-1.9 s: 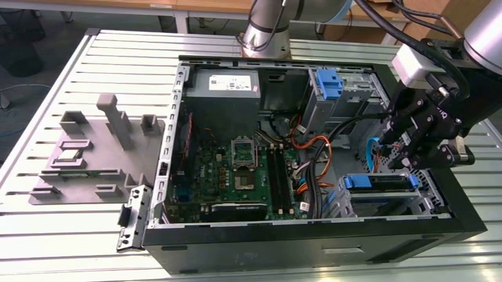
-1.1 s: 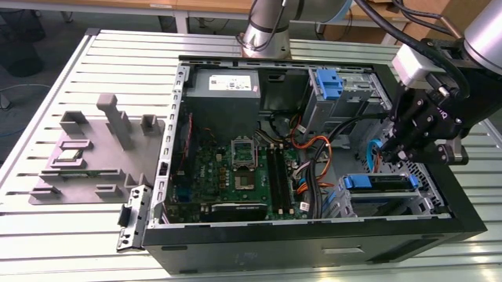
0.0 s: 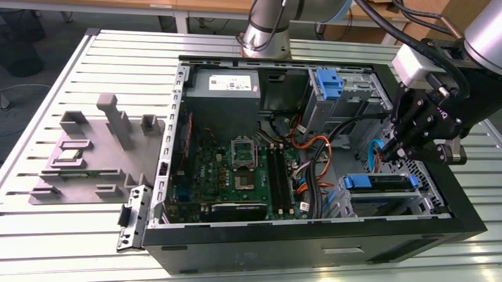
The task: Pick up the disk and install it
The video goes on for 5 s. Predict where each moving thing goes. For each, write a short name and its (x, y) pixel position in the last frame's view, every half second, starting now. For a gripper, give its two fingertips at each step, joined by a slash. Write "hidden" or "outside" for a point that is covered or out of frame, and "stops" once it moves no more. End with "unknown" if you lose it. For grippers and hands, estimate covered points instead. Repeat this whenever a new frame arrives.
gripper: (391, 155)/(392, 158) (391, 156)/(393, 160) (393, 160)/(395, 164) (394, 164)/(396, 167) stops

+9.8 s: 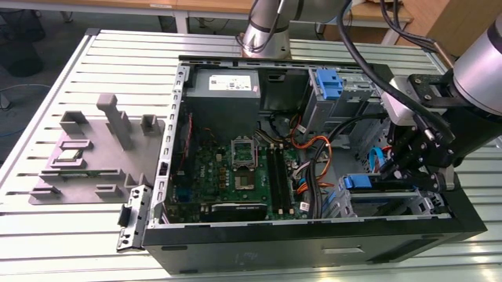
gripper: (389, 175)/(391, 178) (388, 176)/(389, 180) (388, 176)/(389, 180) (387, 176)/(389, 180) (387, 174)/(390, 182) (389, 171)/(393, 179) (393, 167)/(397, 175) stops

